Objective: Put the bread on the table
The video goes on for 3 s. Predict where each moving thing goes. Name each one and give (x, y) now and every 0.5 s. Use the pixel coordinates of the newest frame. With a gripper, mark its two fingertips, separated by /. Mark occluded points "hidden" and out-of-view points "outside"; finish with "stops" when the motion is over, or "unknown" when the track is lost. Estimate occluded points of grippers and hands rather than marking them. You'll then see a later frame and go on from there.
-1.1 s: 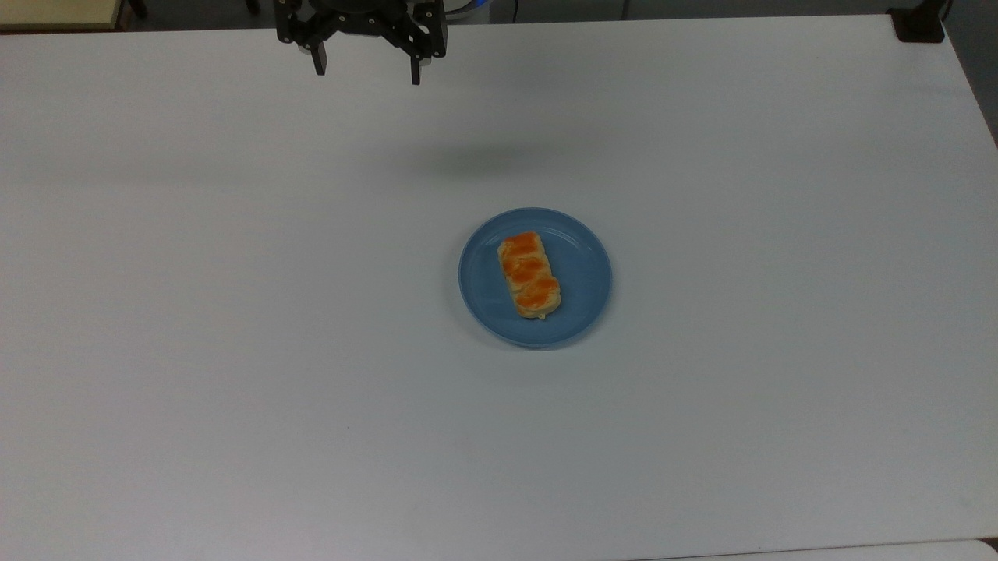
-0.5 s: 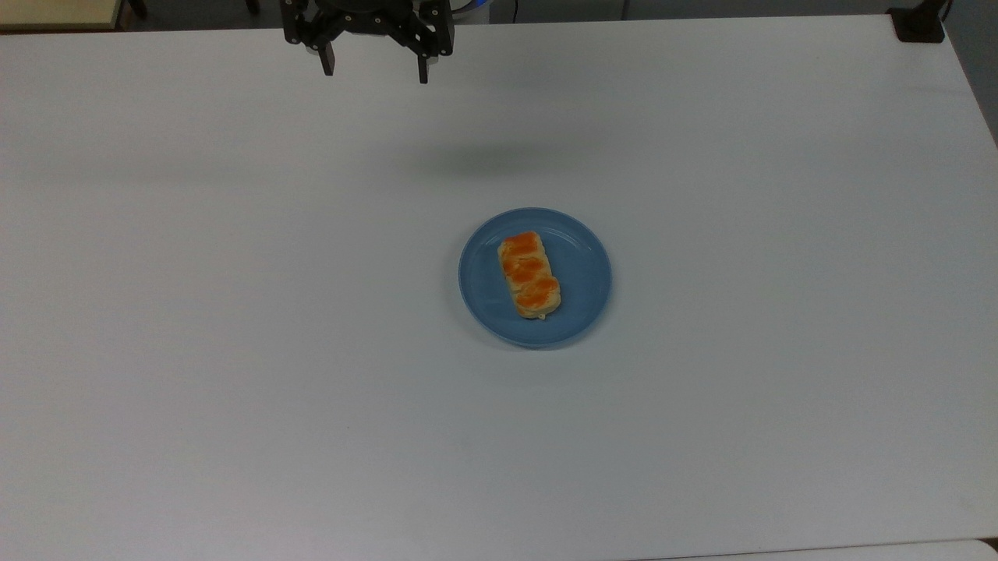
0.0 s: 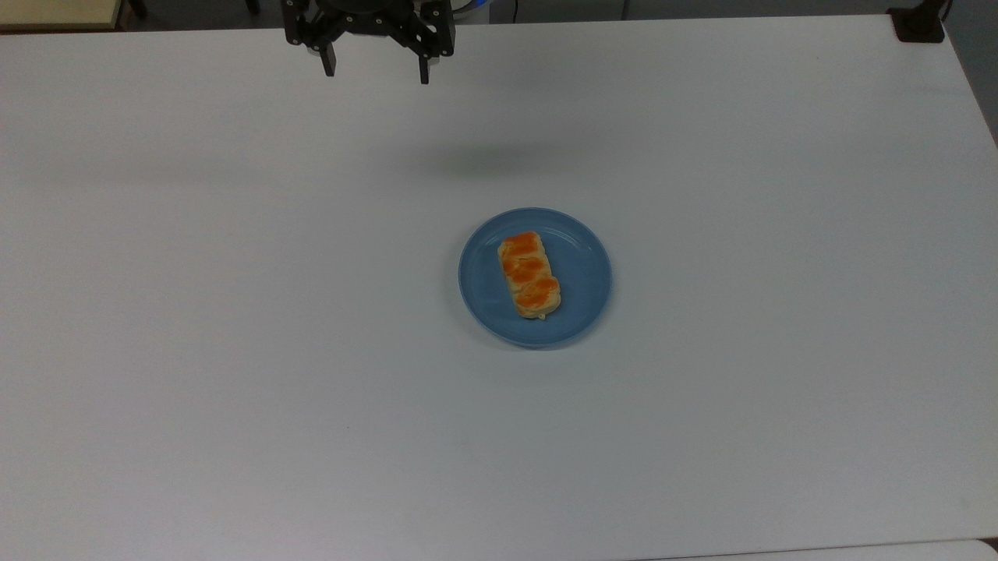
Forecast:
golden bread loaf: (529, 276) (529, 276) (529, 276) (528, 277) (518, 278) (409, 248) (290, 243)
robot gripper: (331, 75)/(426, 83) (384, 136)/(472, 140) (461, 236)/(539, 232) (491, 271)/(555, 264) (504, 275)/(533, 270) (394, 242)/(425, 240) (273, 238)/(304, 238)

